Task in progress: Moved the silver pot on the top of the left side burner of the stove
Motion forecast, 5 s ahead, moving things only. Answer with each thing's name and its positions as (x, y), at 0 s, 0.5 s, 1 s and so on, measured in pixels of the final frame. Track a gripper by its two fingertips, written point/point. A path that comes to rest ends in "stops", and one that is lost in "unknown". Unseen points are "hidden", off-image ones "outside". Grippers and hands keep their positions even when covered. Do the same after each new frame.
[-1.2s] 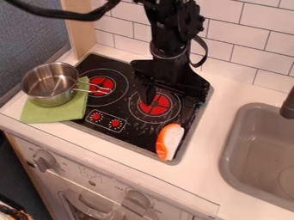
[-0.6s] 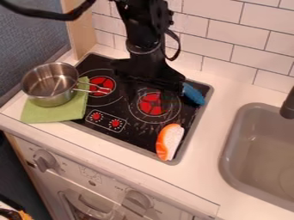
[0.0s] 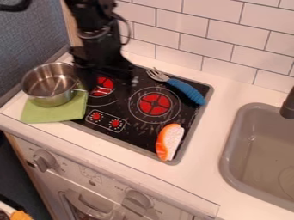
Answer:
silver pot with wire handle: (52, 85) (52, 85) (52, 85) (51, 84) (45, 86) (40, 89) (57, 84) (99, 79) (136, 94) (162, 110) (162, 110)
orange and white toy sushi: (170, 142) (170, 142) (170, 142) (170, 142) (170, 142) (170, 142) (170, 142) (170, 142) (171, 145) (172, 149) (173, 152)
black robot gripper: (89, 91)/(123, 102) (65, 82)/(95, 92) (51, 91)/(78, 102) (44, 95)/(64, 106) (48, 96)/(62, 104) (54, 97)/(62, 104) (71, 91)/(77, 98) (112, 87)/(119, 93) (149, 105)/(156, 112) (175, 124)/(182, 132) (170, 125)/(184, 136)

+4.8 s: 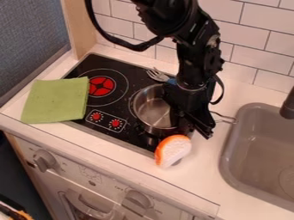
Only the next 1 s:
orange and white toy sushi: (173, 151) (173, 155) (174, 161)
black robot gripper: (175, 126)/(183, 135) (161, 124)/(185, 138) (154, 107)/(181, 128)

